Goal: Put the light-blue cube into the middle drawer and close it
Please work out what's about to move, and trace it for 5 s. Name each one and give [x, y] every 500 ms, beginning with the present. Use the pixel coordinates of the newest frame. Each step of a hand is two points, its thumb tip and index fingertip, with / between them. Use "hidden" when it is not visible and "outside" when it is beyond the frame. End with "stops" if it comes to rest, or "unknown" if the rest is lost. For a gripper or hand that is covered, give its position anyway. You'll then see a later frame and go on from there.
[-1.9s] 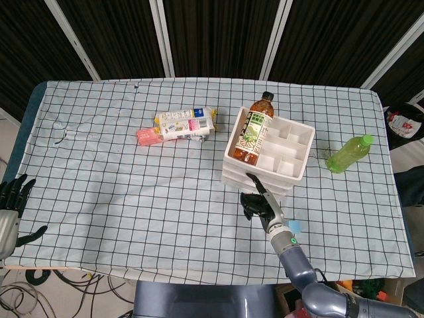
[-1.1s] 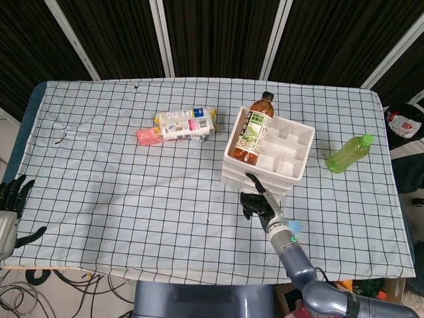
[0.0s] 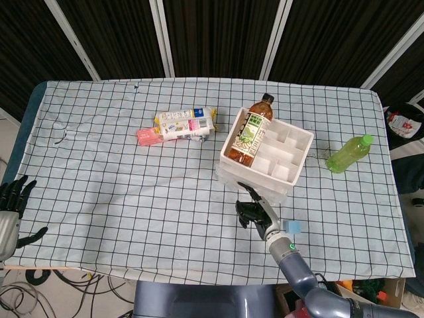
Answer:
clear plastic drawer: [258, 173] [256, 178] [257, 178] [258, 178] [258, 178] [258, 178] [258, 178] [254, 182] [251, 187] stops
right robot hand: [245, 227]/[238, 183] [242, 237]/[233, 192] [243, 247]/[235, 198] [253, 254]/[236, 210] [274, 253]/[248, 218] [292, 246]/[267, 204] [294, 240]/[272, 194] [286, 242]/[262, 199] [278, 246]/[253, 205] [271, 249]/[254, 200] [266, 243]/[258, 201]

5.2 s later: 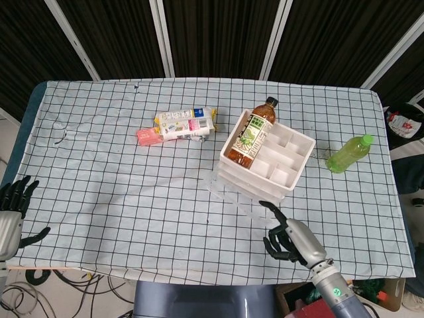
light-blue cube: hidden [293, 227] [293, 227] [293, 227] [293, 227] [293, 227] [293, 227] [293, 228] [306, 227] [326, 217] [316, 211]
right robot hand: [264, 238]/[260, 202] [309, 227]/[310, 191] [326, 236]/[324, 208] [312, 247]/[310, 220] [297, 244]/[296, 218] [292, 239]/[292, 216] [296, 235]/[296, 218] [298, 235]/[299, 222] [310, 235]/[311, 221] [331, 226]/[332, 211] [322, 221]/[323, 204]

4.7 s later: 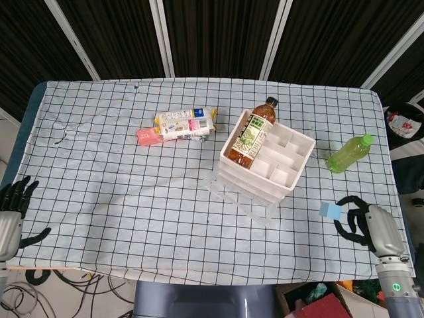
light-blue cube: [330, 211] [307, 211] [281, 203] [270, 196] [266, 197] stops
right robot hand: [335, 221]/[337, 205] [314, 221]/[314, 203] [288, 212]/[287, 195] [276, 205]/[276, 189] [275, 202]/[274, 180] [273, 208]/[274, 200] [262, 246]/[270, 250] [243, 252]/[250, 255] [226, 253]/[233, 256] [217, 249]/[224, 252] [211, 242]/[218, 245]

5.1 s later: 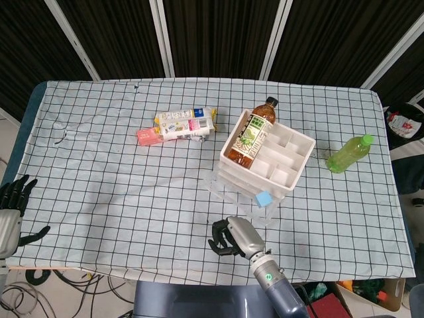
light-blue cube: [264, 199] [264, 198] [270, 191] [270, 188] hidden hidden hidden hidden hidden hidden hidden
clear plastic drawer: [249, 189] [250, 189] [254, 183] [256, 178] [259, 173] [261, 169] [263, 166] stops
right robot hand: [209, 240]/[217, 244] [210, 229]/[217, 233] [215, 220]/[221, 224] [215, 212]/[221, 217] [223, 204]/[230, 209] [230, 198]/[237, 203] [236, 196]/[241, 200] [242, 193]/[248, 197] [245, 194]/[251, 198] [260, 214]/[266, 217] [320, 234]/[318, 211]

